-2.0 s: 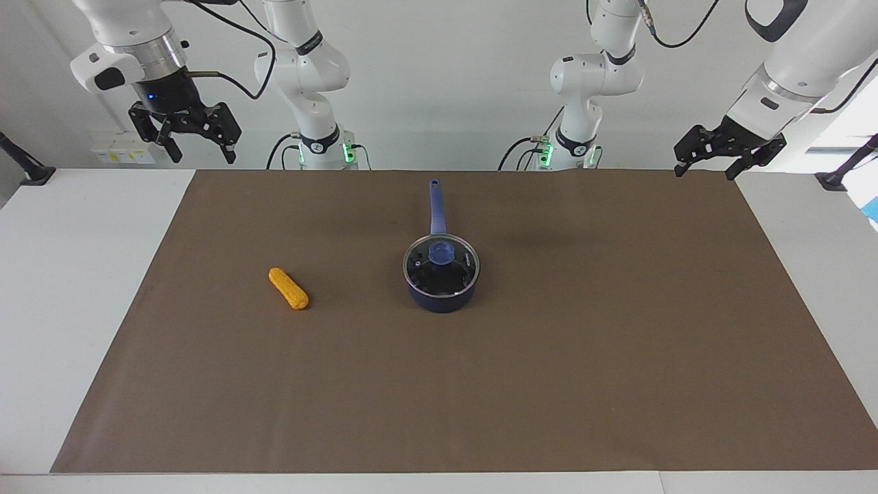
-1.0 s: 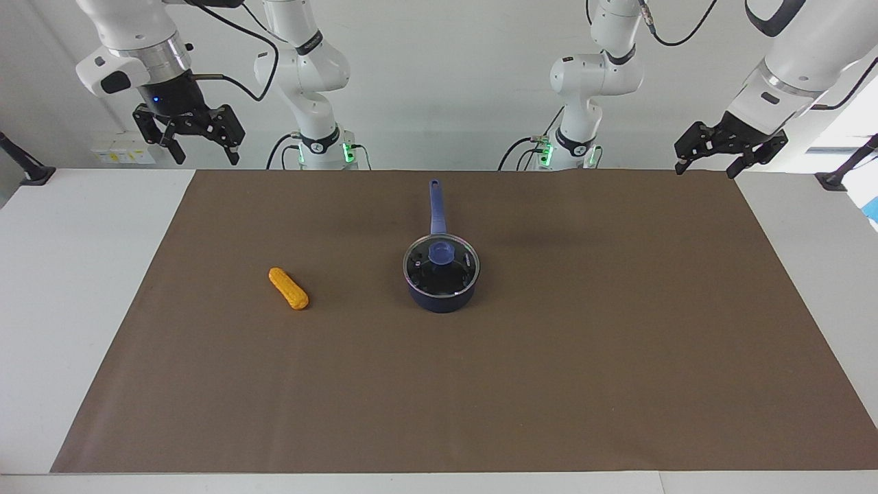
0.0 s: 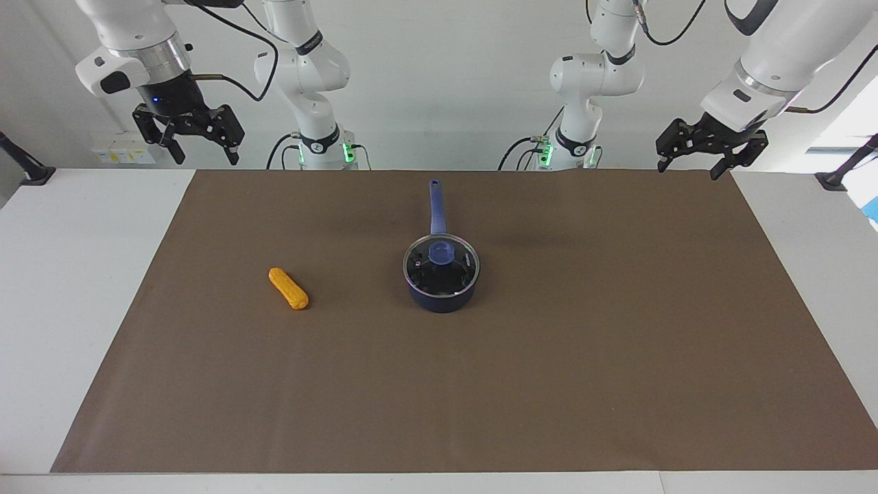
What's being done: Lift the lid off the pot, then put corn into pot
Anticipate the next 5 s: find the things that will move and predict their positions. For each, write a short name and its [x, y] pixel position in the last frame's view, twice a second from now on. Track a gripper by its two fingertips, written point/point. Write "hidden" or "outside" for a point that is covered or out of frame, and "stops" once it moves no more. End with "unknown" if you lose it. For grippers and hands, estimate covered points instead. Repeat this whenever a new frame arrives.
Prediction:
robot's left gripper: [663, 168]/[713, 175] [640, 172]/[689, 181] [597, 190]/[645, 197] [561, 205]/[608, 209] [517, 221]/[563, 224] [478, 235]/[521, 237] [447, 249]/[488, 249] [431, 249]/[471, 248] [420, 254]/[459, 252] [422, 257]/[461, 255] [428, 262]/[454, 261]
robot's right gripper: [182, 161]/[233, 162] [183, 160]/[233, 162] [184, 160]/[234, 161] [184, 160]/[234, 161] [189, 160]/[239, 161] [184, 160]/[234, 161] [189, 161]/[239, 161] [205, 190]/[253, 189] [222, 222]/[269, 217] [242, 266]/[285, 256] [258, 295]/[297, 276]

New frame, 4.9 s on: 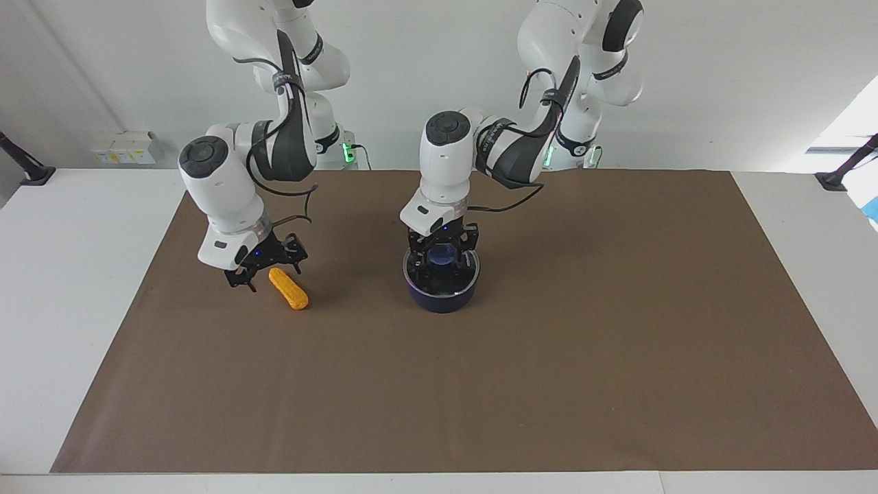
glass lid with blue knob: [440, 263] [442, 263] [470, 265] [518, 263] [584, 257] [635, 238] [665, 226] [668, 236] [660, 250] [650, 261] [643, 268]
yellow corn cob: [288, 288] [288, 288] [288, 288] [289, 290] [288, 290] [301, 278] [332, 266] [389, 260] [431, 262] [440, 266] [444, 270]
robot's left gripper: [425, 260]/[458, 259] [429, 262]/[455, 261] [449, 259]/[475, 257] [508, 252]/[537, 252] [580, 252]/[610, 254] [629, 230]/[659, 233] [665, 214]/[694, 218] [665, 231]/[692, 235] [655, 246]/[680, 249] [638, 261]/[661, 265] [637, 263]/[673, 267]
robot's right gripper: [255, 287]/[296, 271] [266, 301]/[300, 278] [273, 303]/[303, 280] [281, 299]/[297, 287] [280, 297]/[294, 290] [297, 279]/[313, 276] [327, 267]/[344, 265] [387, 258]/[403, 257] [427, 262]/[443, 261] [438, 267]/[453, 266] [437, 270]/[452, 269]

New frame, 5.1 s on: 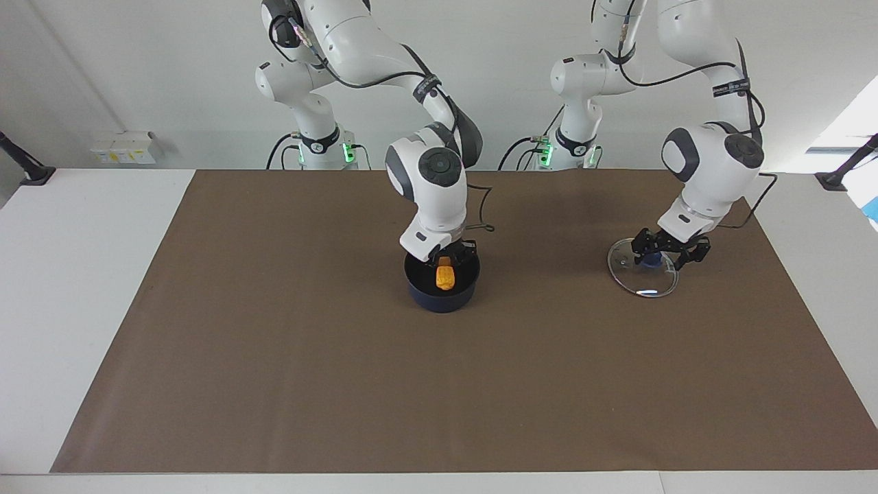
robot's left gripper: [639, 263]/[677, 268] [645, 261]/[684, 263] [628, 249]/[669, 250] [647, 219]/[689, 219] [654, 187]/[698, 188] [655, 180]/[700, 182] stops
robot's right gripper: [437, 271]/[451, 270] [436, 273]/[451, 272] [432, 275]/[451, 273] [422, 272]/[459, 269] [361, 261]/[404, 261] [297, 222]/[344, 222] [239, 190]/[286, 189] [211, 166]/[259, 167] [206, 166]/[255, 165] [196, 165]/[246, 164] [193, 164]/[243, 164]

